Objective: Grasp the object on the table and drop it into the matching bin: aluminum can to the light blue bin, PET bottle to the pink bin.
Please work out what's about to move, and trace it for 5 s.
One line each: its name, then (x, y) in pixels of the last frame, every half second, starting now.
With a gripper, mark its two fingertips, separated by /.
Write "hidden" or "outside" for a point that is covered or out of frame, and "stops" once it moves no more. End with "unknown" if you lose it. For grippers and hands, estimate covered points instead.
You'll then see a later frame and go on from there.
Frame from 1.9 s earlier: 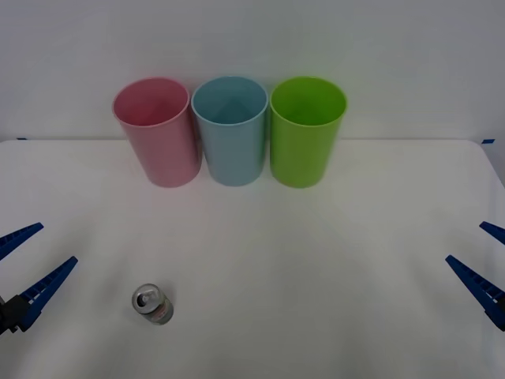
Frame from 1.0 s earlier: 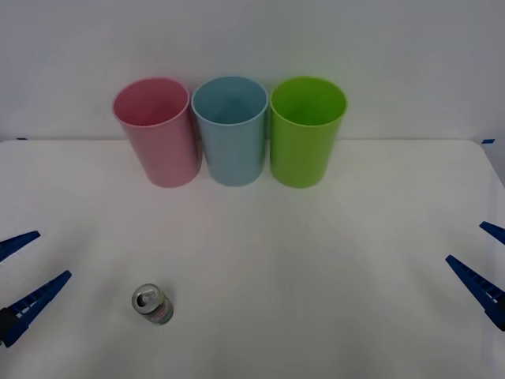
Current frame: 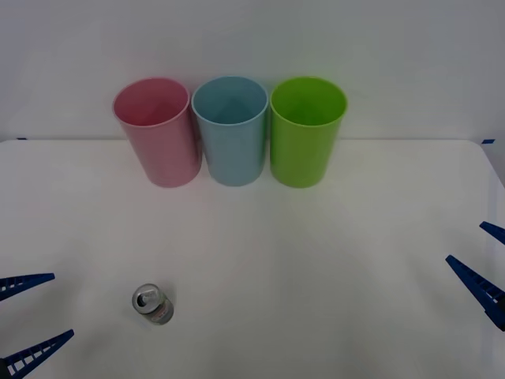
robot's left gripper: (69, 330)/(52, 279) (82, 352)/(67, 296) (103, 354)/(83, 300) (116, 354)/(91, 304) (133, 345)/(108, 300) (152, 337)/(126, 294) (163, 328)/(137, 287) (177, 324)/(151, 284) (180, 323)/(155, 283) (173, 311)/(161, 292) (166, 302)/(164, 299)

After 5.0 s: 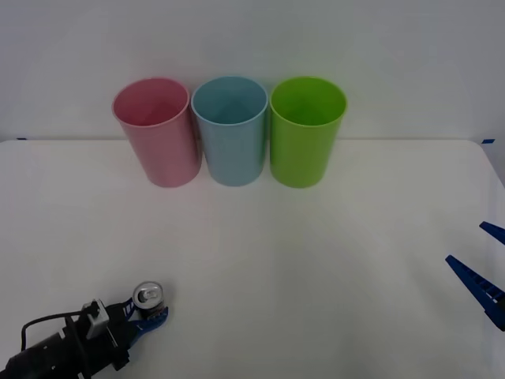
black Pepsi aluminum can: (150, 301) (135, 296) (119, 281) (102, 264) (80, 224) (75, 171) (106, 122) (143, 84) (172, 54) (192, 34) (207, 28)
robot's left gripper: (166, 302)/(164, 299) (154, 298)/(152, 295) (140, 286)/(138, 284) (124, 259)/(122, 256) (101, 218)/(98, 216) (97, 165)/(94, 164) (125, 116)/(122, 115) (165, 81)/(163, 80) (185, 51)/(182, 50) (207, 33)/(204, 32) (218, 16)/(215, 15)

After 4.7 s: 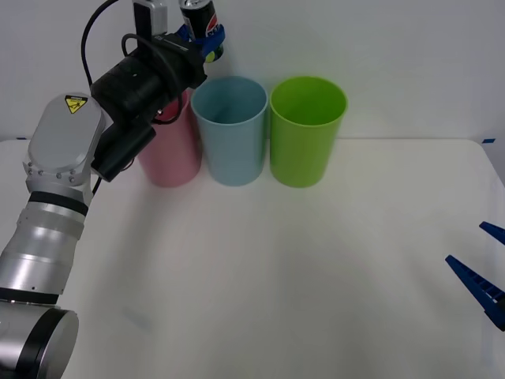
black Pepsi aluminum can: (202, 26) (211, 30) (219, 33) hidden hidden hidden hidden hidden hidden hidden hidden
robot's left gripper: (215, 24)/(212, 23) (218, 17)/(215, 16) (235, 26)/(217, 17) (252, 32)/(207, 12) (249, 34)/(205, 14) (227, 53)/(185, 37) (171, 92)/(134, 77) (115, 139)/(81, 121) (84, 188)/(50, 162) (47, 225)/(15, 192) (24, 251)/outside

